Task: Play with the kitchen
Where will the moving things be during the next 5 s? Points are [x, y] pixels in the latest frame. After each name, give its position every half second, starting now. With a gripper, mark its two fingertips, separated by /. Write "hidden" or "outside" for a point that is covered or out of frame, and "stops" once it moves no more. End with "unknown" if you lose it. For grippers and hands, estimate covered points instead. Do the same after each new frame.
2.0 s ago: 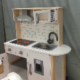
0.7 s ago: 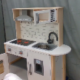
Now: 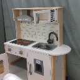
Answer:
gripper: outside outside outside outside/[2, 25] [5, 12]/[8, 22] [11, 10]/[13, 21] [18, 10]/[19, 21] [24, 12]/[24, 22] [26, 18]/[26, 18] [30, 18]/[30, 18] [33, 17]/[33, 17]

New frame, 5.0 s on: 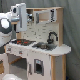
white microwave door: [45, 17] [45, 17] [45, 17] [45, 17] [45, 17] [45, 17] [44, 17] [43, 17] [43, 16] stops
gripper: [33, 17]/[33, 17] [35, 16]/[35, 16] [37, 15]/[37, 15] [40, 15]/[40, 15] [44, 15]/[44, 15] [44, 17]/[44, 17] [42, 18]/[42, 18] [39, 17]/[39, 17] [36, 16]/[36, 16] [34, 16]/[34, 16] [35, 15]/[35, 15]

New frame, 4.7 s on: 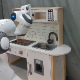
white microwave door: [43, 16] [43, 16] [44, 15] [44, 15] [45, 15] stops
gripper: [34, 15]/[34, 15] [35, 16]/[35, 16] [35, 16]/[35, 16] [36, 15]/[36, 15] [36, 15]/[36, 15] [37, 15]/[37, 15] [37, 14]/[37, 14] [35, 11]/[35, 11] [31, 9]/[31, 9] [30, 7]/[31, 11] [28, 5]/[30, 13]

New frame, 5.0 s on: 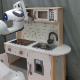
gripper: [28, 5]/[30, 13] [24, 4]/[27, 12] [19, 5]/[23, 13] [14, 7]/[18, 15] [9, 10]/[13, 17] [3, 15]/[8, 22] outside/[5, 27] outside/[3, 34] outside/[2, 41] outside/[3, 47] outside/[5, 51]

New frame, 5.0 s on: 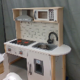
gripper: outside/[5, 51] [3, 47]/[7, 54] [7, 49]/[11, 55] [11, 50]/[14, 56] [15, 51]/[17, 58] [18, 51]/[20, 58] [21, 49]/[23, 56] [21, 48]/[22, 55] [21, 49]/[22, 56] [22, 51]/[23, 54] [22, 52]/[22, 52]

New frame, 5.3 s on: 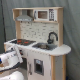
gripper: [22, 52]/[22, 52] [22, 52]/[22, 52] [22, 52]/[22, 52] [22, 51]/[22, 51] [22, 51]/[22, 51] [22, 51]/[22, 51] [22, 51]/[22, 51] [22, 51]/[22, 51] [22, 51]/[22, 51] [20, 51]/[23, 51] [19, 50]/[24, 51]

